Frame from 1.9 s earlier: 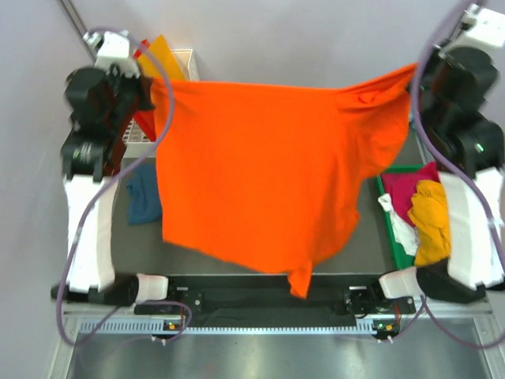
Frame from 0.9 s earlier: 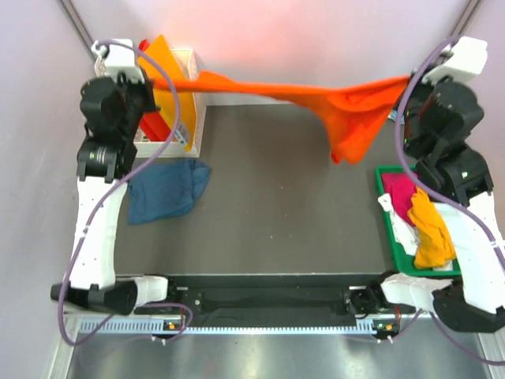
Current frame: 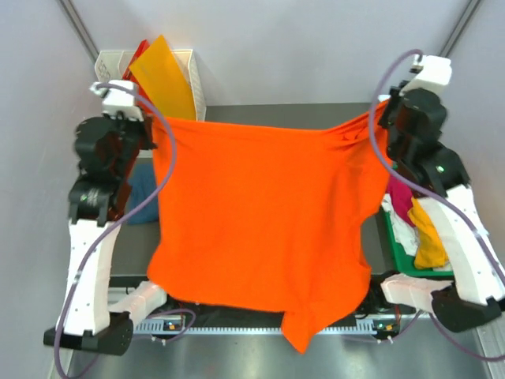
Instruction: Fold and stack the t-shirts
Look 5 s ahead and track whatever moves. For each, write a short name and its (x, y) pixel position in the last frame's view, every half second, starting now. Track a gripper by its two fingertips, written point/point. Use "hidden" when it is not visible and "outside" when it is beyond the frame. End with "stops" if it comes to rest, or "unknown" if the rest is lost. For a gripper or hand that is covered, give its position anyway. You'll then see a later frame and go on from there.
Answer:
orange t-shirt: (264, 220) (282, 194) (281, 194) (280, 190) (279, 189) (279, 193) (279, 198) (279, 202) stops
robot's left gripper: (150, 115)/(150, 115) (187, 141)/(187, 141) (192, 131)/(192, 131) (196, 118)/(196, 118) (201, 122)/(201, 122) (195, 129)/(195, 129) (194, 149)/(194, 149) (194, 160)/(194, 160) stops
robot's right gripper: (398, 99)/(398, 99) (356, 110)/(356, 110) (342, 108)/(342, 108) (339, 98)/(339, 98) (337, 110)/(337, 110) (342, 130)/(342, 130) (346, 147)/(346, 147) (352, 164)/(352, 164) (356, 182)/(356, 182) stops

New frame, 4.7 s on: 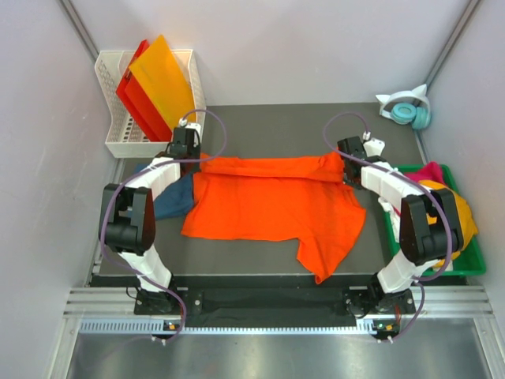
robot's left gripper: (192, 167)/(192, 167) (194, 173)/(194, 173) (196, 181)/(197, 181) (199, 144)/(208, 144) (214, 163)/(217, 163) (209, 164)/(213, 164) (207, 162)/(211, 162) (208, 143)/(212, 143) (218, 179)/(221, 179) (217, 177)/(220, 178) (213, 175)/(218, 175)
robot's right gripper: (358, 184)/(358, 184) (358, 189)/(358, 189) (355, 196)/(355, 196) (338, 143)/(352, 148) (321, 155)/(328, 157) (339, 169)/(343, 171) (342, 169)/(349, 172) (328, 140)/(337, 143) (331, 178)/(338, 180) (350, 188)/(356, 191) (348, 177)/(358, 181)

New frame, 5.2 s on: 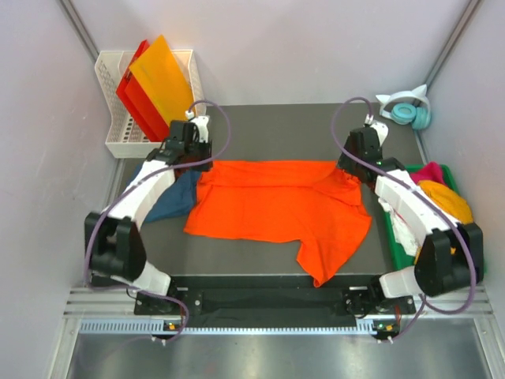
robot's left gripper: (206, 164)/(213, 165) (198, 200)/(203, 202) (200, 209)/(204, 211) (200, 210)/(204, 212) (201, 212)/(205, 213) (201, 212)/(205, 213) (201, 212)/(205, 213) (202, 209)/(206, 211) (195, 211)/(202, 212) (182, 212)/(190, 211) (183, 217)/(198, 212)
robot's right gripper: (343, 163)/(356, 168) (343, 209)/(356, 212) (318, 252)/(331, 253) (313, 277)/(325, 278) (324, 281)/(334, 282) (320, 282)/(330, 284) (325, 277)/(325, 277) (317, 264)/(317, 264) stops

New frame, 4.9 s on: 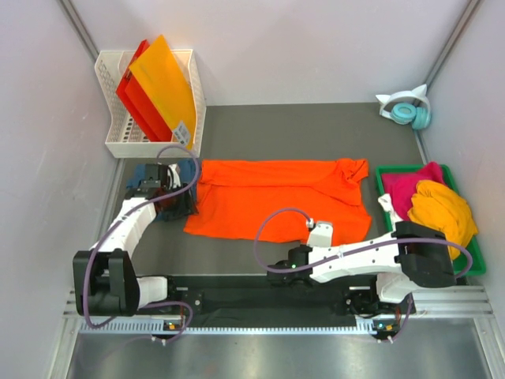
robot's left gripper: (183, 217)/(198, 212) (171, 189)/(184, 187) (174, 188)/(188, 187) (172, 186)/(196, 186) (170, 183)/(194, 183) (170, 183)/(194, 183) (169, 183)/(193, 182) (178, 165)/(204, 160) (186, 195)/(209, 180) (201, 221)/(208, 215) (184, 230)/(194, 221)
robot's right gripper: (318, 262)/(318, 262) (315, 261)/(315, 261) (318, 257)/(318, 257) (319, 257)/(319, 257) (321, 253)/(321, 253) (321, 250)/(321, 250) (321, 250)/(321, 250) (320, 248)/(320, 248) (320, 244)/(320, 244) stops

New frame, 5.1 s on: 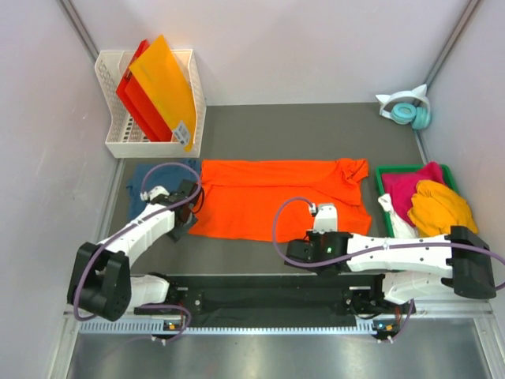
robot's left gripper: (176, 235)/(187, 225) (177, 233)/(187, 223) (185, 235)/(191, 230) (186, 231)/(186, 231) (183, 222)/(183, 222) stops
robot's right gripper: (323, 244)/(323, 244) (325, 245)/(325, 245) (325, 245)/(325, 245) (324, 245)/(324, 245) (339, 230)/(339, 230) (341, 224)/(341, 224) (326, 237)/(326, 237) (326, 235)/(334, 236) (327, 235)/(336, 236) (322, 225)/(332, 227) (322, 230)/(324, 231)

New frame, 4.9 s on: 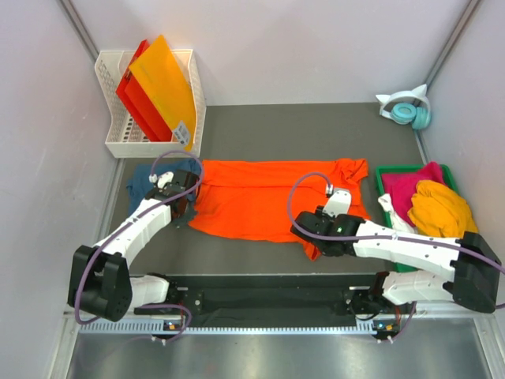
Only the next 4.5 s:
orange t-shirt: (282, 201) (282, 201) (282, 197) (281, 194) (280, 192) (282, 192) (285, 190) (287, 189) (289, 188) (285, 185)
robot's left gripper: (186, 221)/(186, 221) (186, 221)/(186, 221) (186, 217)/(186, 217) (183, 210)/(183, 210) (183, 209)/(183, 209) (183, 212)/(183, 212) (184, 206)/(184, 206) (189, 187)/(189, 187) (194, 177)/(194, 177) (195, 172)/(195, 172)
robot's right gripper: (320, 228)/(327, 230) (329, 231)/(329, 231) (344, 224)/(344, 224) (348, 215)/(348, 215) (331, 189)/(331, 189) (348, 209)/(348, 209) (354, 197)/(354, 197) (347, 174)/(347, 174) (348, 170)/(348, 170) (349, 155)/(349, 155)

